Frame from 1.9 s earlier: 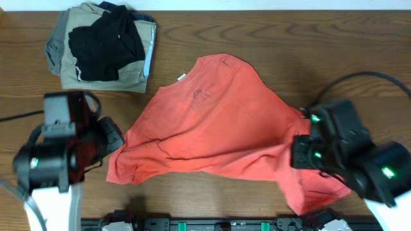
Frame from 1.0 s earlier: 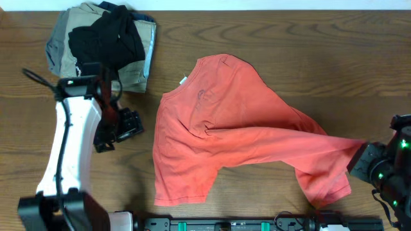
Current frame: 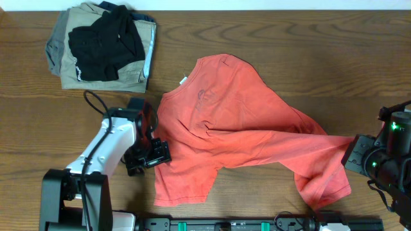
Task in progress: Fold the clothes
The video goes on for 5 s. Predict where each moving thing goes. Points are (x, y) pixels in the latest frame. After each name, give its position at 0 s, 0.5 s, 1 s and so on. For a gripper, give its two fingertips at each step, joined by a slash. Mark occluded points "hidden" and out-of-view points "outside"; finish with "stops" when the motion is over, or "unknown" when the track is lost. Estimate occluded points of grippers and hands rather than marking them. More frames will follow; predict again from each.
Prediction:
coral red T-shirt: (236, 134) (235, 135) (235, 135) (234, 135) (238, 133) (253, 96) (273, 40) (266, 49) (257, 76) (256, 97) (248, 113)
robot's left gripper: (145, 172)/(169, 164) (151, 179)/(165, 173) (154, 185)/(162, 181) (156, 180)/(157, 180) (149, 138)/(150, 138) (159, 78)/(160, 78) outside (138, 27)/(139, 27) (147, 69)/(147, 68) (169, 101)/(170, 101) (156, 158)/(157, 158)
robot's right gripper: (356, 142)/(356, 142) (356, 142)/(356, 142) (356, 142)/(356, 142) (352, 142)/(352, 142) (330, 140)/(330, 140) (322, 82)/(322, 82) outside (410, 28)/(410, 28) (400, 56)/(400, 56) (391, 106)/(391, 106) (366, 135)/(366, 135)

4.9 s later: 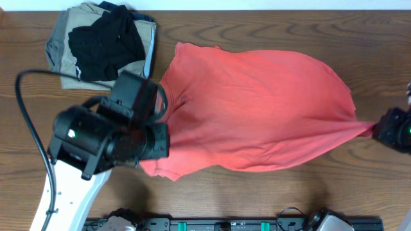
coral red T-shirt: (249, 110) (246, 118) (246, 117) (245, 113) (247, 107) stops
robot's left gripper: (159, 147)/(160, 147) (150, 182)/(150, 181) (146, 169)/(147, 169) (129, 149)/(129, 148) (139, 127)/(139, 127) (152, 108)/(153, 108) (159, 101)/(160, 101) (155, 95)/(156, 95) (151, 89)/(152, 88) (142, 100)/(167, 90) (167, 126)/(182, 122)
robot's right gripper: (374, 129)/(374, 129) (347, 148)/(347, 148) (351, 140)/(351, 140) (361, 137)/(361, 137) (374, 135)/(374, 135) (366, 135)/(366, 135) (359, 136)/(359, 136) (364, 126)/(364, 126) (359, 129)/(359, 129) (342, 122)/(364, 145) (330, 140)/(333, 144)

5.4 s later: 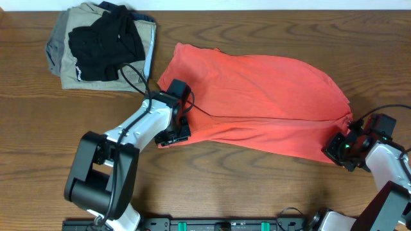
coral red T-shirt: (249, 105) (248, 106) (247, 106) (247, 106) (247, 106) (247, 106) (251, 112) (253, 115) (254, 116) (254, 116) (250, 119)
robot's left gripper: (170, 141)/(180, 139) (162, 148)/(163, 147) (150, 154)/(151, 154) (145, 141)/(146, 141) (160, 141)/(161, 141) (163, 142)/(163, 142) (148, 154)/(149, 154) (145, 147)/(146, 146) (170, 133)/(173, 132) (173, 141)/(173, 141) (158, 162)/(158, 162)
robot's right gripper: (323, 150)/(324, 151) (325, 156)/(325, 156) (328, 163)/(328, 163) (342, 164)/(342, 164) (333, 150)/(333, 150) (332, 151)/(332, 151) (337, 159)/(337, 159) (363, 168)/(363, 168) (339, 145)/(339, 145) (332, 144)/(332, 144) (331, 146)/(331, 146)

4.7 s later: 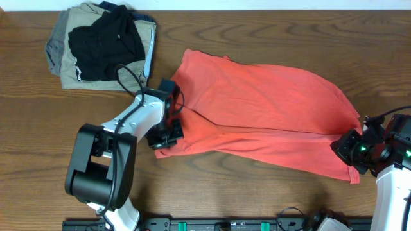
coral red T-shirt: (254, 116) (247, 121) (244, 124) stops
robot's left gripper: (167, 149)/(168, 149) (155, 171)/(156, 171) (150, 167)/(151, 166) (147, 109)/(175, 102) (151, 72)/(177, 70) (158, 73)/(180, 71) (170, 74)/(171, 74) stops
robot's right gripper: (332, 144)/(332, 144) (331, 147)/(331, 147) (332, 146)/(332, 146) (344, 107)/(359, 116) (324, 115)/(352, 129) (325, 118)/(350, 130) (335, 114)/(347, 120) (372, 64)/(385, 70) (352, 92)/(361, 95) (342, 111)/(349, 115) (345, 112)/(346, 112)

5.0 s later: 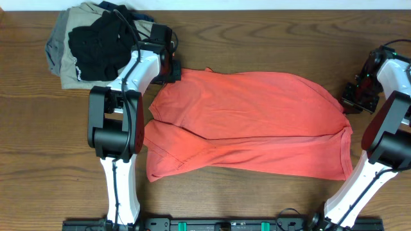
coral red T-shirt: (243, 124) (243, 123) (246, 116) (247, 117) (246, 124) (240, 131) (237, 134) stops
robot's left gripper: (169, 77)/(172, 76) (170, 75)/(171, 75) (166, 52)/(166, 52) (162, 69)/(163, 69) (143, 93)/(144, 93) (138, 119)/(139, 119) (133, 138)/(144, 135) (135, 107)/(152, 104) (141, 105)/(158, 103) (146, 105)/(156, 104) (149, 104)/(149, 104)
robot's right gripper: (345, 112)/(346, 112) (349, 106)/(349, 106) (370, 87)/(370, 87) (372, 89)/(372, 89) (381, 97)/(381, 97) (370, 117)/(370, 117) (358, 113)/(383, 126) (340, 104)/(369, 117) (331, 101)/(361, 112) stops

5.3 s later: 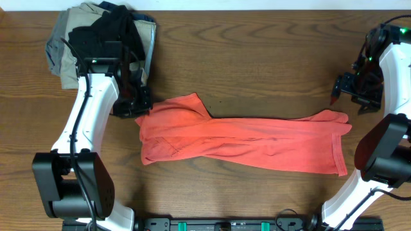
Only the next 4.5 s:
robot's left gripper: (147, 113)/(148, 113) (144, 134)/(144, 134) (129, 143)/(130, 142) (132, 141)/(148, 137) (147, 146)/(158, 143) (153, 152)/(153, 152) (144, 158)/(145, 158) (137, 159)/(138, 159) (118, 164)/(144, 154) (132, 154)/(146, 149)
robot's right gripper: (332, 104)/(357, 113) (327, 112)/(352, 121) (327, 111)/(352, 120) (326, 111)/(351, 120) (326, 111)/(351, 120) (326, 111)/(351, 120) (326, 111)/(351, 120) (326, 111)/(351, 121) (320, 110)/(343, 119) (293, 106)/(293, 107)

